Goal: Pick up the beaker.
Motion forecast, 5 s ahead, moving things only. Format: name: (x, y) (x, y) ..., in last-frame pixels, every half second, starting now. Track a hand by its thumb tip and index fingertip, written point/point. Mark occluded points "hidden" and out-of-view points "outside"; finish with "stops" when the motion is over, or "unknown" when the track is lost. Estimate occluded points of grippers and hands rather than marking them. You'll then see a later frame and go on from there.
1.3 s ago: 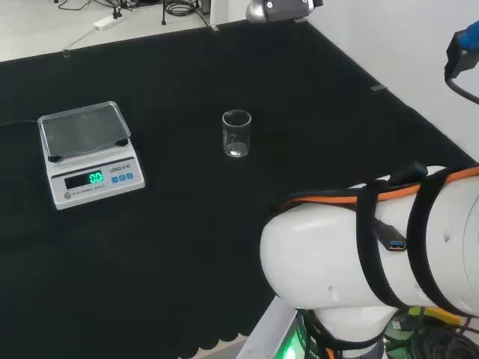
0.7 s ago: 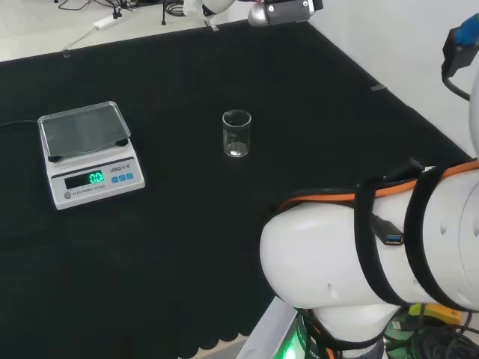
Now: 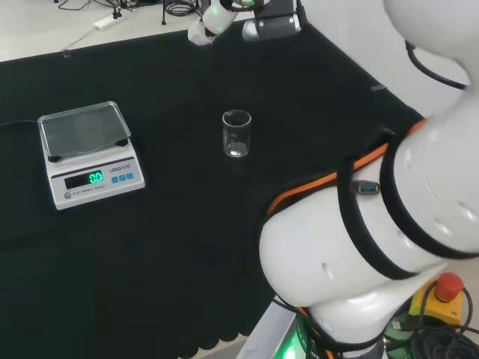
clear glass beaker: (237, 133) (237, 133) (237, 133) (237, 133) (237, 133) (237, 133) (237, 133) (237, 133) (236, 133) (236, 132) (232, 124)
robot hand: (195, 37)/(247, 13) (202, 59)/(249, 33) (210, 63)/(253, 38) (212, 75)/(253, 50) (209, 98)/(248, 74) (206, 121)/(244, 97) (209, 130)/(244, 106) (214, 135)/(247, 111) (220, 138)/(245, 114) (225, 140)/(242, 117) (223, 133)/(238, 111)

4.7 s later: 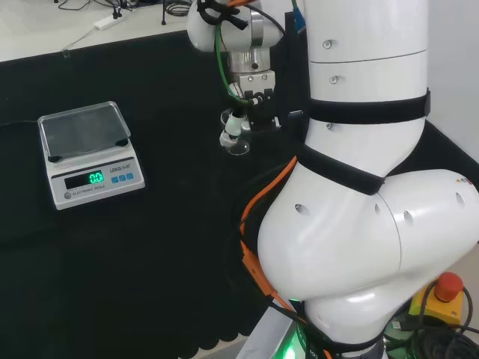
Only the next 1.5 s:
clear glass beaker: (236, 132) (230, 118) (204, 83) (156, 67)
robot hand: (227, 141)/(241, 118) (221, 128)/(236, 105) (195, 95)/(210, 71) (147, 79)/(164, 55)

